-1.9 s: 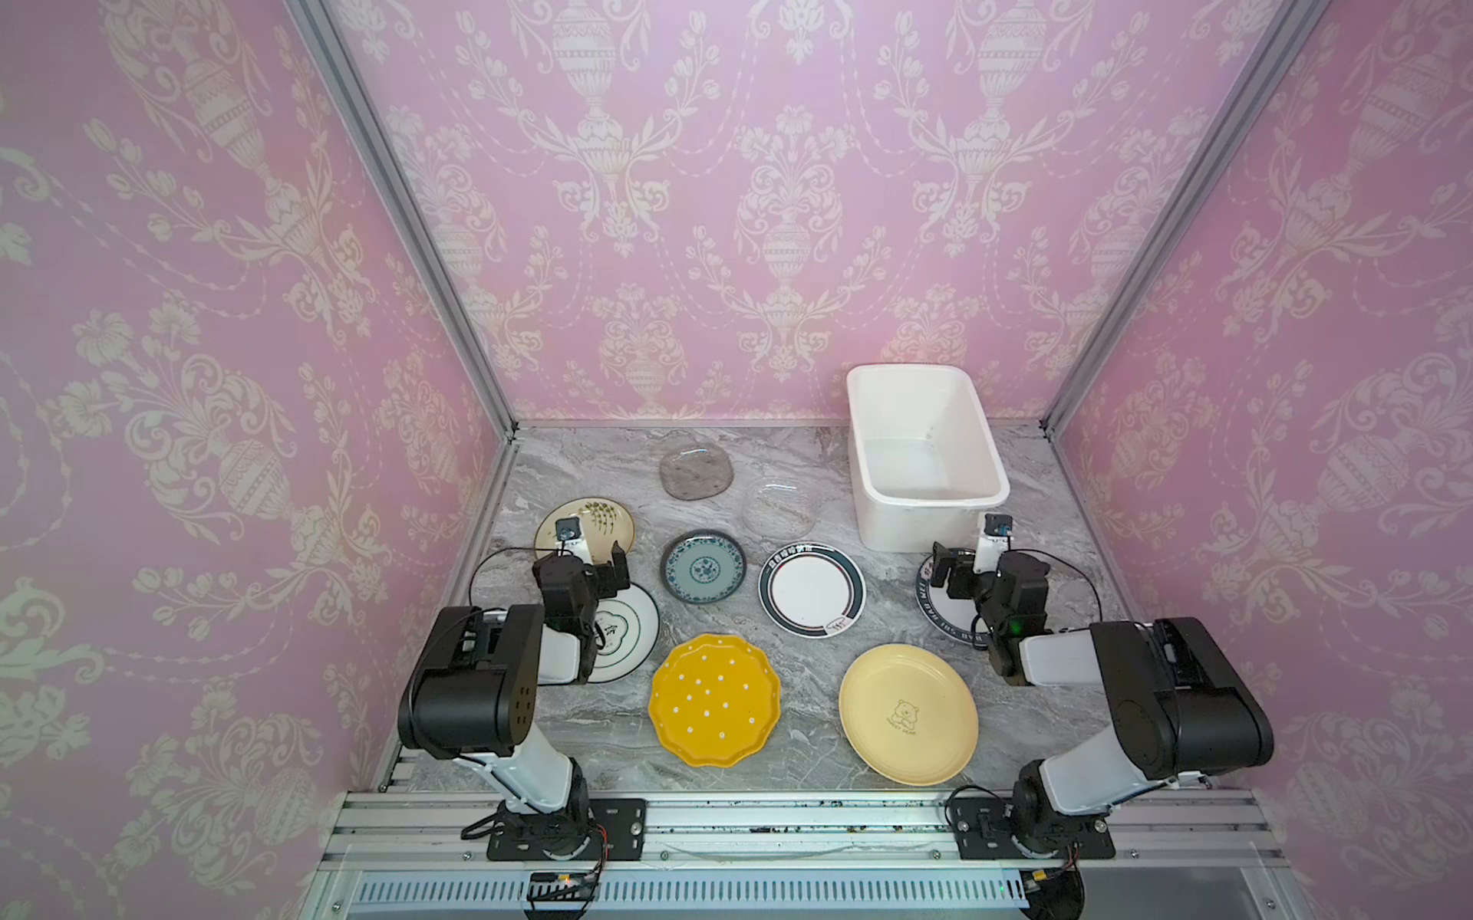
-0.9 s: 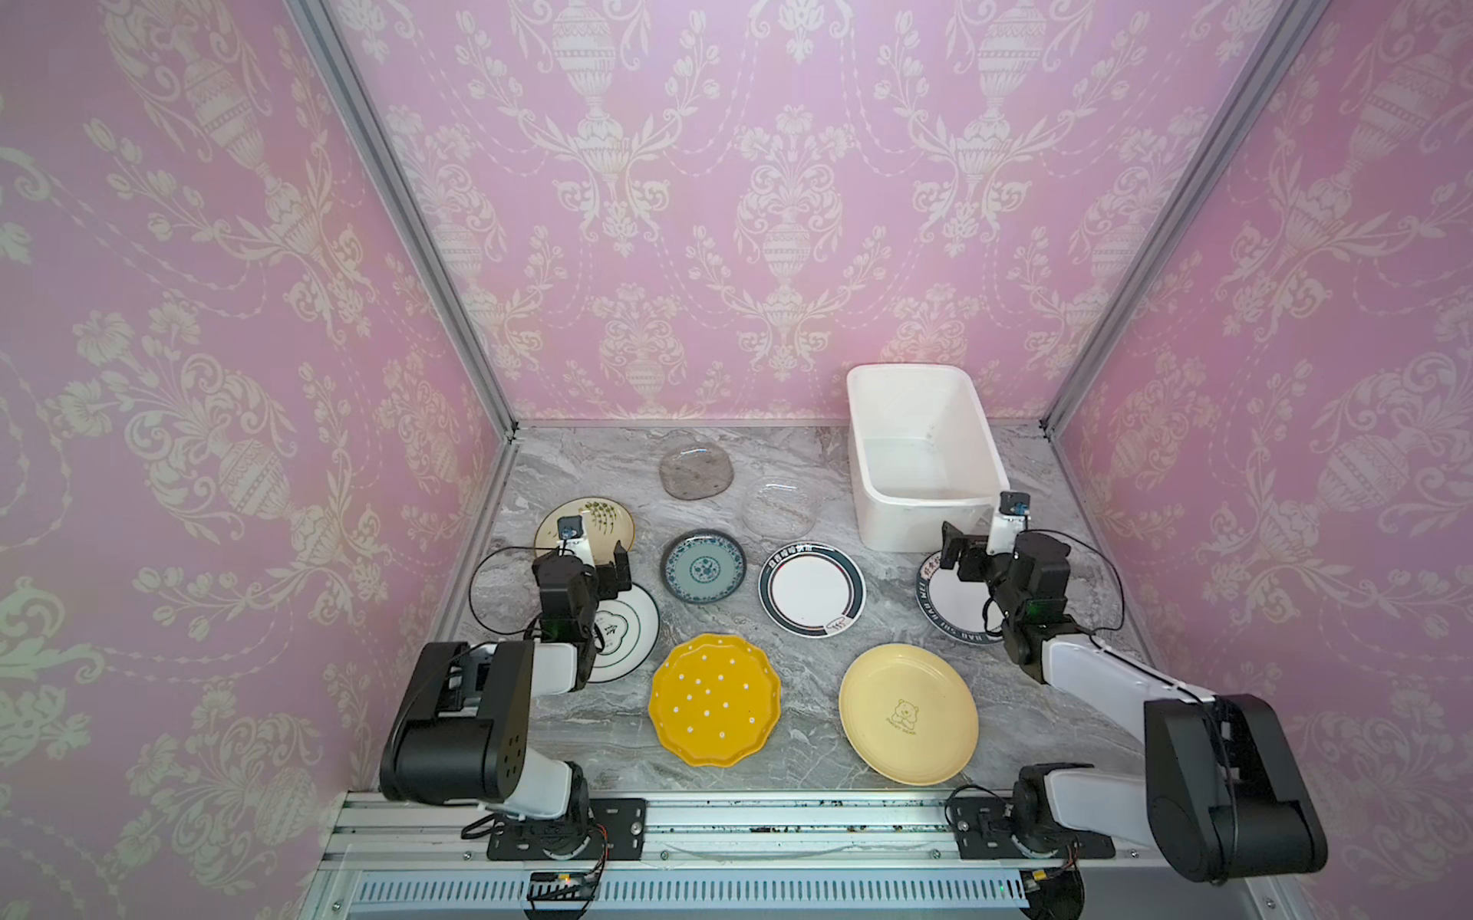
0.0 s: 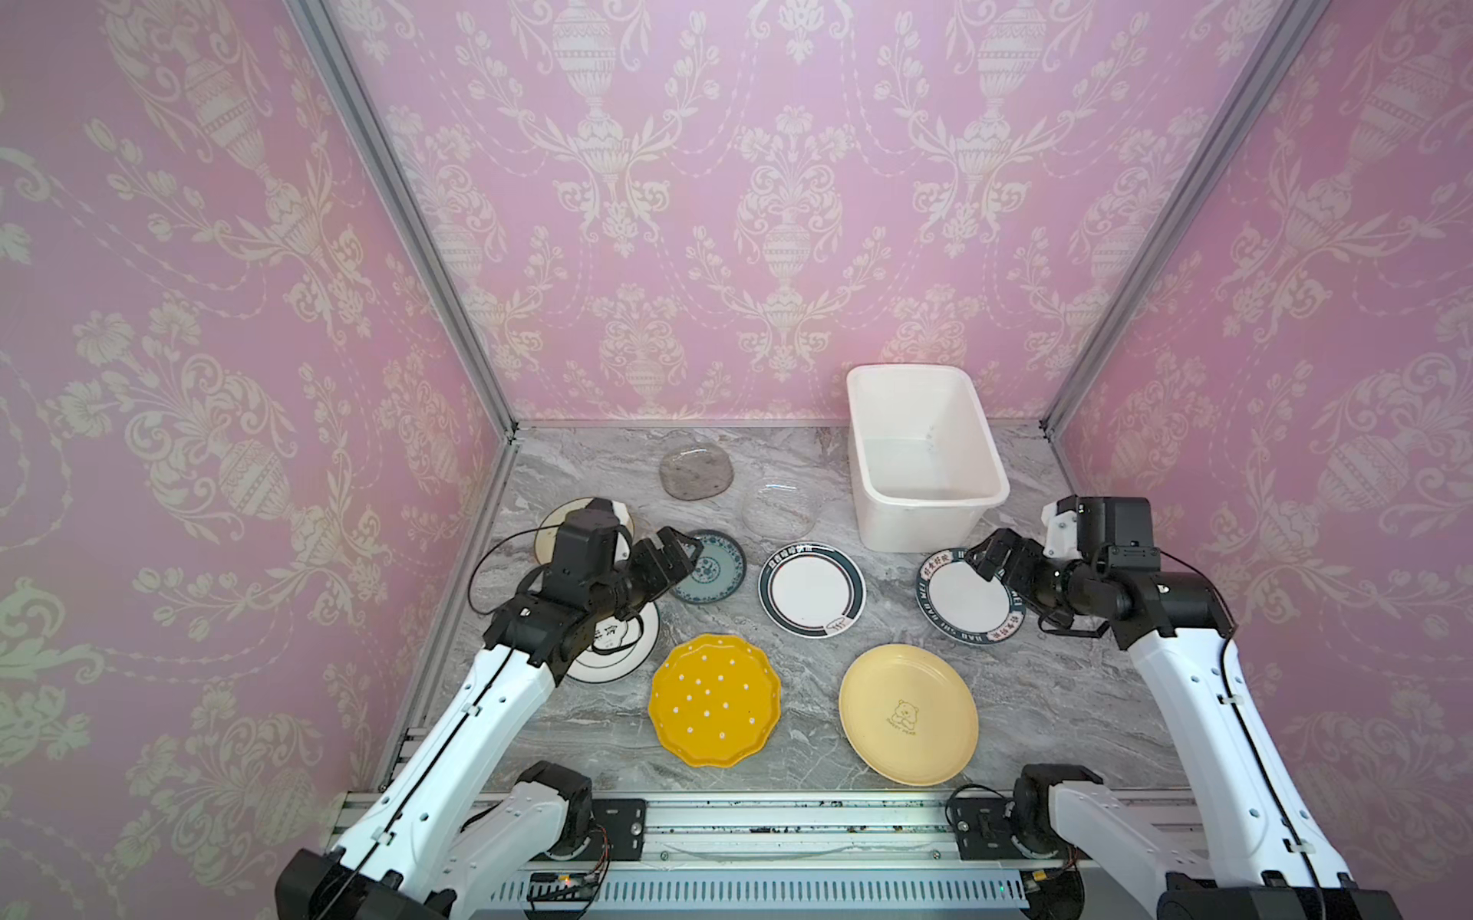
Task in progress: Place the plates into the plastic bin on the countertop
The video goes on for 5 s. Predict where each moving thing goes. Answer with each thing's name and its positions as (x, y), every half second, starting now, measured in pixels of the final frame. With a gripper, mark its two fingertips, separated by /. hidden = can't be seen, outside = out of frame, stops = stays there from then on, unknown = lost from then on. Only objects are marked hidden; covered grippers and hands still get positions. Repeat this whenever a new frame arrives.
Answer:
pale yellow plate with bear print: (907, 713) (907, 713) (907, 713) (906, 713) (901, 702) (896, 668) (891, 631) (874, 609) (864, 579) (862, 527) (866, 515)
robot's left gripper: (660, 579)/(701, 546) (785, 675)/(840, 664) (811, 683)/(864, 672) (815, 685)/(866, 673) (818, 688)/(866, 676) (812, 669)/(861, 655) (782, 608)/(821, 594) (808, 585)/(820, 581) (800, 579)/(802, 577) (798, 540)/(801, 537) (797, 532)/(800, 530)
robot's right gripper: (967, 555)/(1017, 590) (943, 669)/(997, 709) (932, 697)/(981, 725) (945, 705)/(985, 728) (954, 710)/(967, 717) (957, 701)/(960, 702) (953, 650)/(955, 651) (940, 639)/(942, 640) (921, 594)/(943, 617) (903, 554)/(915, 576) (904, 551)/(907, 556)

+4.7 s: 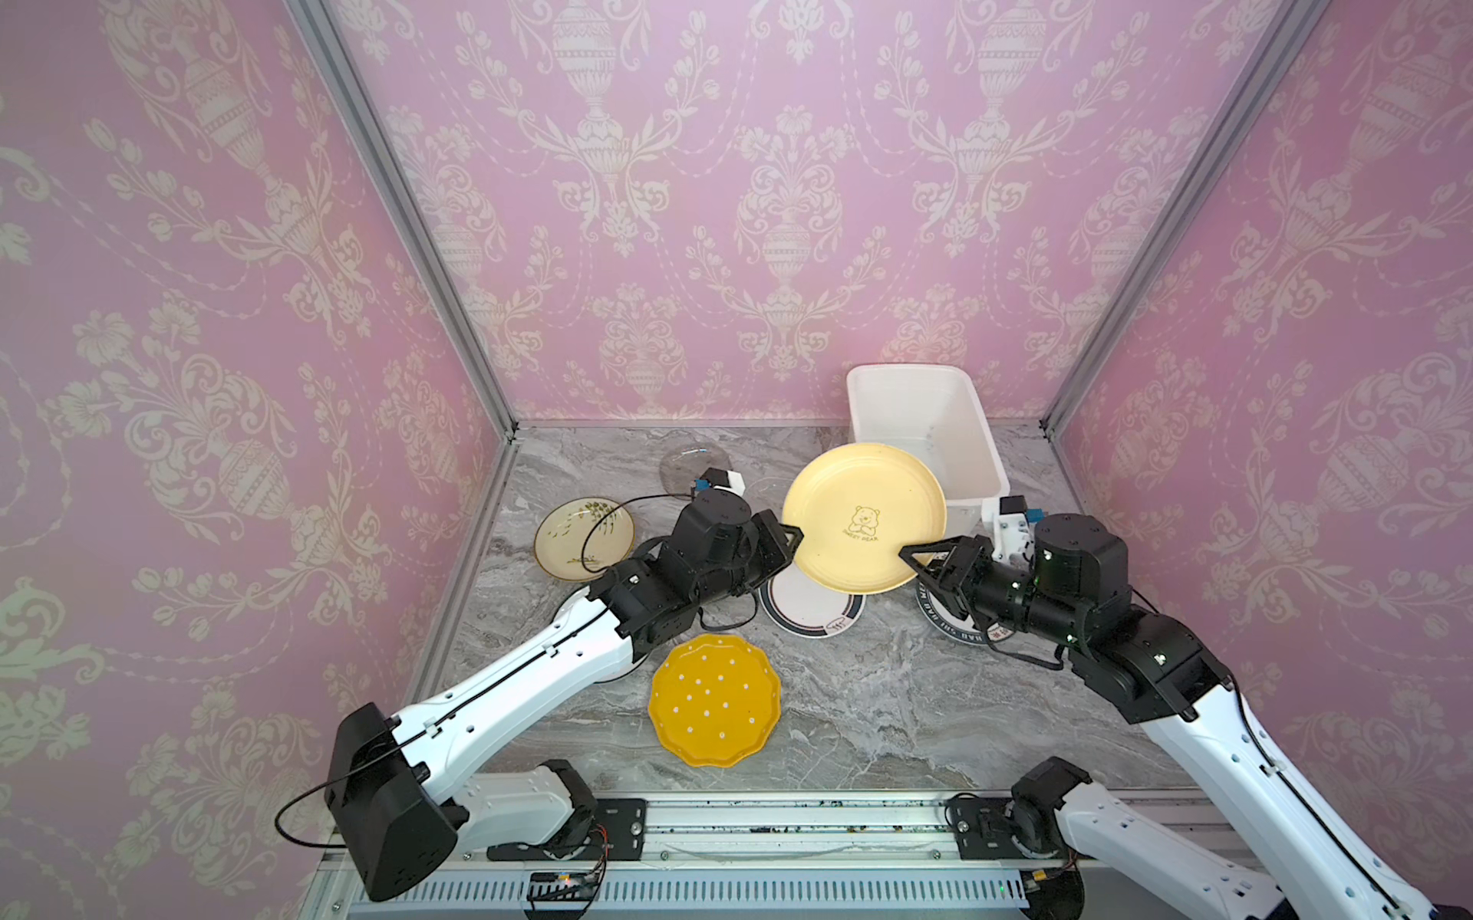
pale yellow plate with bear print: (863, 517) (868, 513) (904, 418) (908, 402) (909, 404) (909, 414) (909, 432) (908, 447) stops
robot's left gripper: (798, 536)/(801, 534) (794, 533)/(811, 521) (715, 502)/(762, 483) (679, 542)/(732, 530) (666, 545)/(721, 533) (662, 550)/(718, 538) (655, 554)/(713, 541) (647, 552)/(705, 535) (643, 552)/(700, 534) (629, 545)/(690, 526) (599, 555)/(665, 533)
robot's right gripper: (901, 551)/(909, 564) (908, 552)/(911, 556) (927, 465)/(928, 469) (909, 433)/(908, 438) (913, 450)/(912, 454) (905, 446)/(904, 450) (904, 459)/(903, 463) (900, 475)/(900, 478) (900, 456)/(900, 495) (902, 436)/(909, 485) (903, 409)/(926, 459)

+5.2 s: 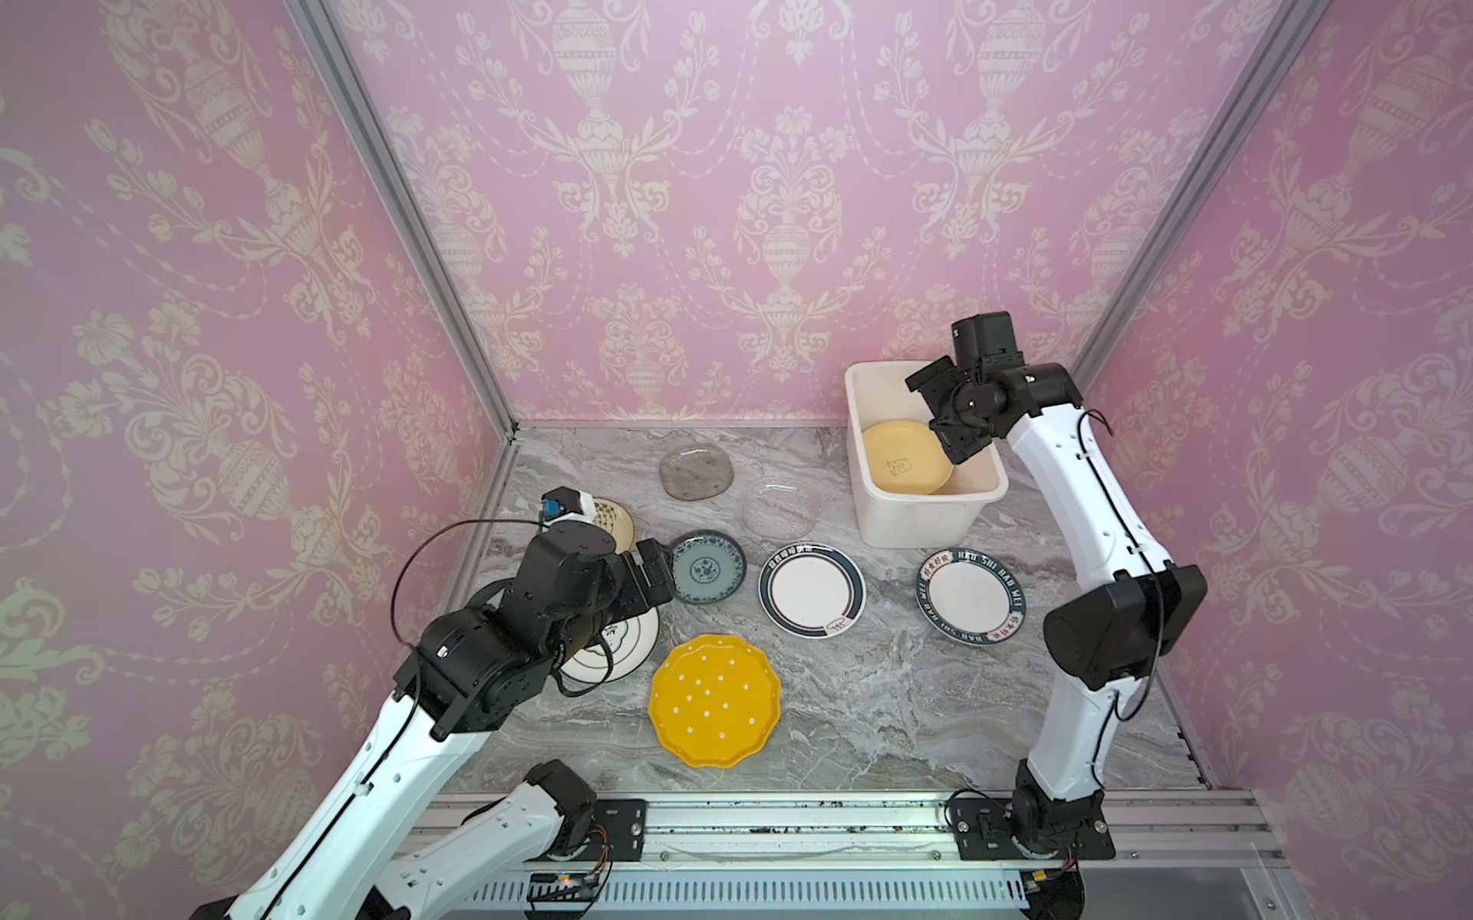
yellow polka-dot scalloped plate: (714, 699) (714, 699) (714, 699) (714, 699) (714, 698) (714, 692) (711, 678) (722, 648) (754, 595) (786, 542) (840, 460)
robot's left gripper: (604, 577)/(671, 553) (657, 619)/(715, 595) (635, 680)/(693, 648) (643, 719)/(686, 669) (651, 717)/(690, 664) (656, 716)/(694, 664) (660, 712)/(698, 660) (665, 709)/(702, 657) (665, 692)/(703, 642) (633, 589)/(669, 548) (652, 510)/(694, 478)
robot's right gripper: (914, 390)/(944, 441) (844, 498)/(881, 519) (784, 678)/(828, 680) (755, 677)/(800, 683) (742, 681)/(785, 693) (734, 672)/(767, 689) (728, 663)/(753, 678) (733, 666)/(747, 674) (747, 662)/(756, 667) (791, 614)/(802, 619) (869, 473)/(874, 484)

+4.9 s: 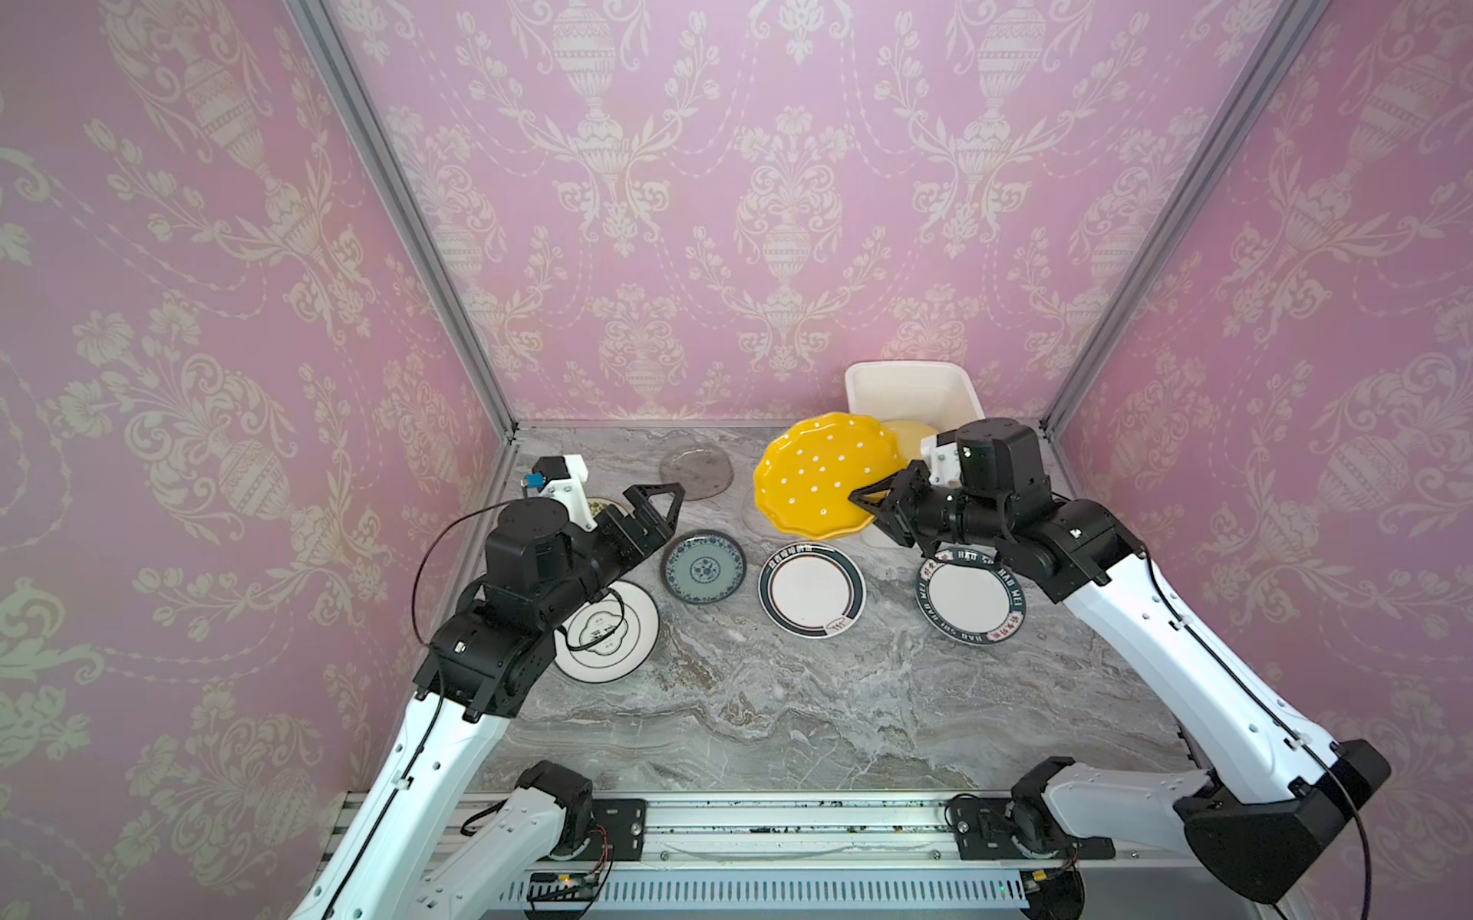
yellow polka-dot scalloped plate: (826, 476) (895, 398) (911, 409) (907, 426) (908, 439) (909, 444) (909, 453) stops
robot's left gripper: (642, 523)/(682, 490) (661, 491)/(706, 462) (674, 483)/(723, 460) (676, 485)/(725, 462) (685, 493)/(734, 469) (684, 496)/(734, 474) (681, 499)/(732, 476) (679, 499)/(730, 475) (675, 502)/(727, 478) (676, 504)/(728, 481) (664, 492)/(718, 470)
robot's right gripper: (851, 495)/(858, 506) (900, 419)/(902, 431) (915, 424)/(914, 435) (908, 435)/(907, 445) (907, 450)/(906, 461) (905, 451)/(904, 461) (903, 457)/(903, 467) (904, 452)/(903, 473) (899, 447)/(898, 491) (895, 444)/(898, 491) (902, 442)/(913, 490)

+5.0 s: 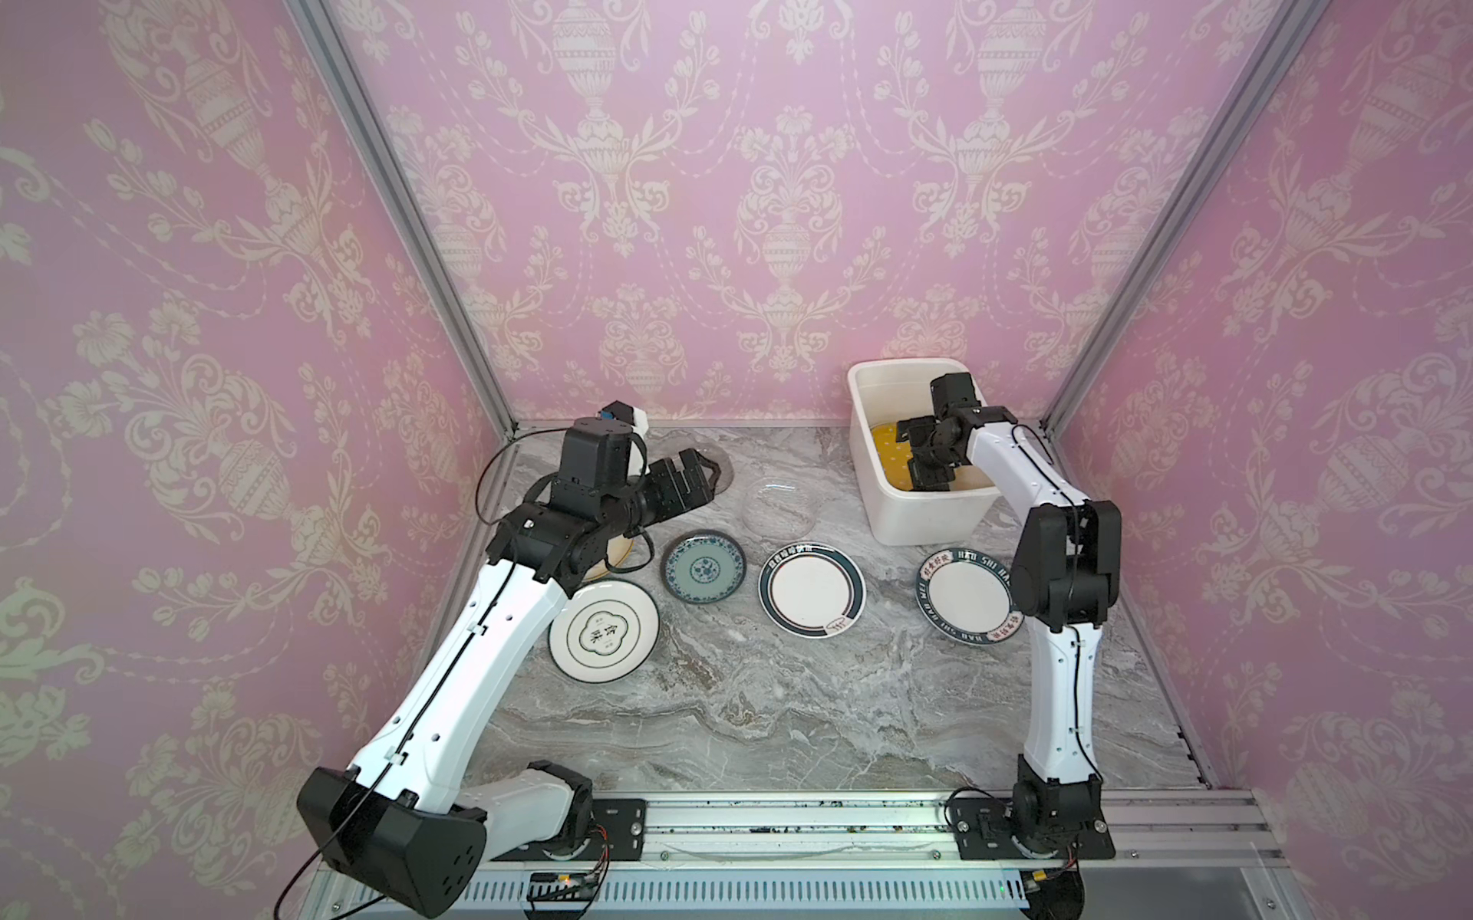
robot's left gripper: (664, 492)/(718, 470) (651, 491)/(707, 469) (662, 566)/(714, 536) (641, 632)/(693, 592) (539, 659)/(580, 601) (508, 686)/(531, 623) (519, 694)/(536, 634) (524, 691)/(535, 634) (534, 673)/(545, 620) stops
robot's right gripper: (902, 442)/(913, 490) (917, 395)/(934, 445) (915, 446)/(939, 479) (843, 579)/(869, 595) (690, 613)/(721, 622) (643, 607)/(675, 619) (637, 605)/(670, 619) (631, 610)/(661, 624) (625, 612)/(646, 623) (629, 620)/(639, 626) (632, 631)/(635, 632)

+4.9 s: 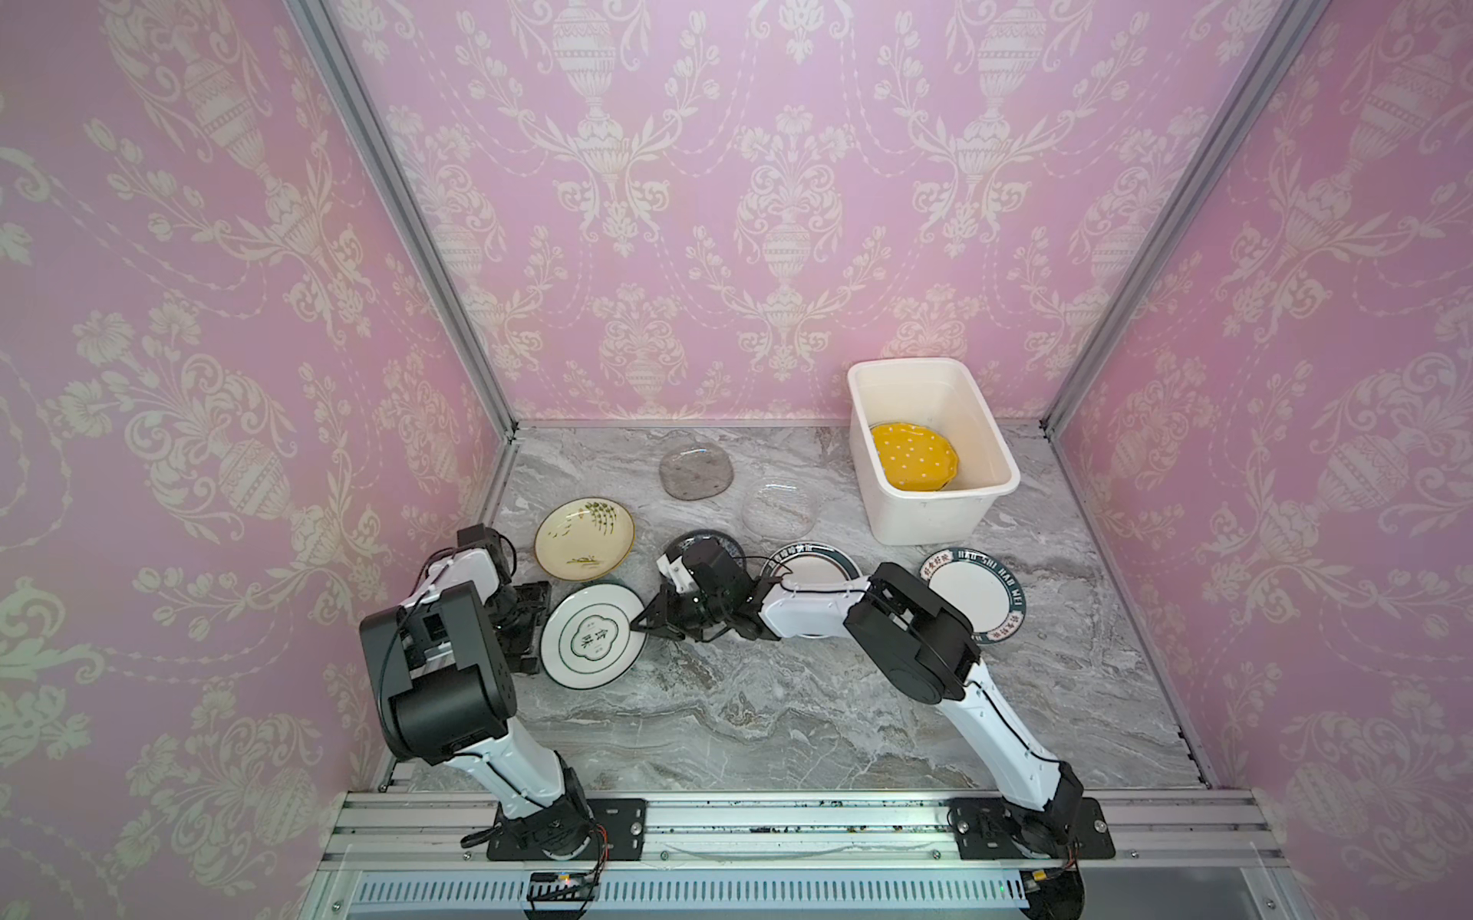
white plate with central emblem: (594, 635) (614, 638) (658, 626) (741, 520) (835, 411) (912, 395) (918, 419) (916, 421) (915, 422) (914, 438) (914, 451)
robot's left gripper: (538, 671)/(548, 617) (534, 662)/(546, 602) (547, 626)/(557, 562) (580, 545)/(605, 495) (690, 448)/(744, 434) (783, 447)/(837, 466) (809, 456)/(862, 483) (809, 456)/(861, 484) (804, 469)/(856, 497) stops
robot's right gripper: (630, 627)/(634, 628) (650, 634)/(652, 634) (699, 616)/(701, 616) (788, 529)/(791, 530) (870, 425)/(872, 428) (939, 416)/(939, 419) (939, 437)/(939, 440) (937, 430)/(937, 433) (932, 433)/(932, 436) (915, 443)/(915, 445) (910, 453)/(909, 456)

